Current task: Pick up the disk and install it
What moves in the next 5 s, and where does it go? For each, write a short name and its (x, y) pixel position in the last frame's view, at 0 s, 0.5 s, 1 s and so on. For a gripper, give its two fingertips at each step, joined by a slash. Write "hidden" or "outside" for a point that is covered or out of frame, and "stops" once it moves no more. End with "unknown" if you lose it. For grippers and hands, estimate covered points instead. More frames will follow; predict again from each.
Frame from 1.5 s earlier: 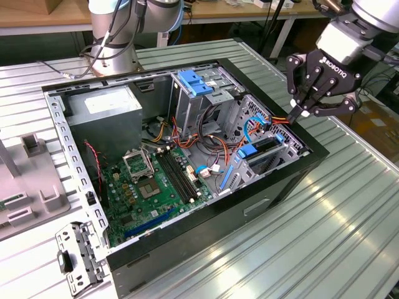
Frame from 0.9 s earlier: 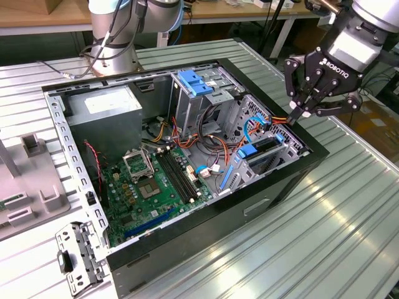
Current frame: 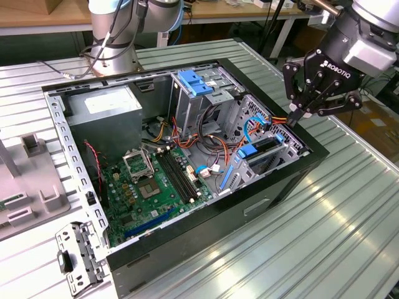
gripper: (291, 121)/(292, 121) (291, 121)/(292, 121) (291, 122)/(292, 122) (285, 119)/(299, 125) (286, 119)/(300, 125) (288, 119)/(301, 125) (289, 120)/(303, 125) (291, 120)/(305, 125) (293, 119)/(306, 125) (295, 119)/(308, 124) (297, 120)/(310, 124)

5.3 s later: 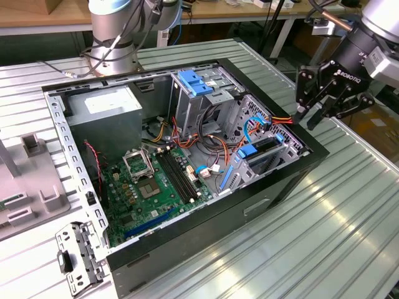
gripper: (297, 120)/(310, 125) (298, 120)/(311, 125) (299, 121)/(311, 126) (297, 122)/(310, 127) (296, 123)/(308, 127) (296, 122)/(308, 126) (296, 121)/(307, 125) (296, 121)/(307, 124) (293, 119)/(305, 123) stops

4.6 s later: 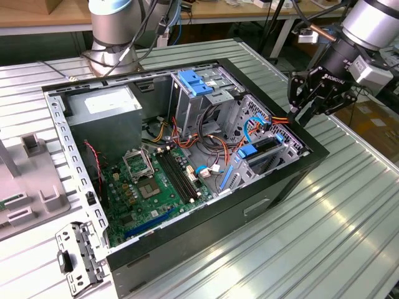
gripper: (291, 118)/(302, 122) (290, 119)/(301, 122) (290, 119)/(301, 122) (293, 120)/(297, 121) (293, 120)/(297, 121) (293, 119)/(297, 120) (292, 118)/(295, 119) stops

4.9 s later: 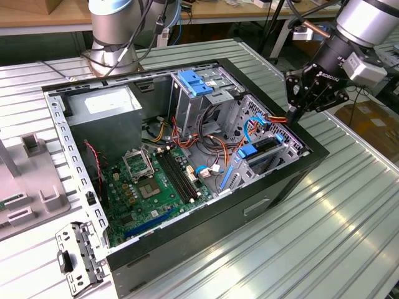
black power connector with coloured wires: (289, 120) (288, 120) (287, 121) (286, 121) (286, 122) (285, 122) (284, 123) stops
gripper: (290, 118)/(293, 119) (289, 119)/(292, 120) (288, 119)/(291, 120) (287, 120)/(290, 121) (286, 120)/(289, 121) (286, 120)/(289, 121) stops

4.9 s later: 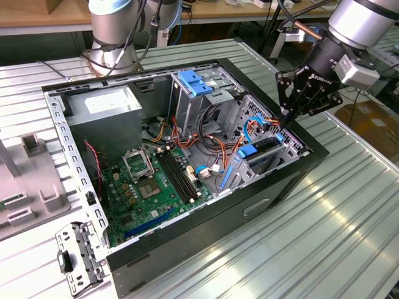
black power connector with coloured wires: (282, 123) (281, 124) (280, 124) (280, 124) (279, 125) (277, 125) (276, 126) (274, 127) (273, 128) stops
gripper: (283, 122)/(286, 123) (283, 122)/(286, 123) (282, 122)/(285, 123) (281, 122)/(284, 123) (280, 123)/(283, 124) (279, 123)/(282, 124) (277, 124)/(280, 125) (276, 126)/(279, 127) (275, 127)/(278, 128) (274, 129)/(277, 130) (273, 130)/(276, 131)

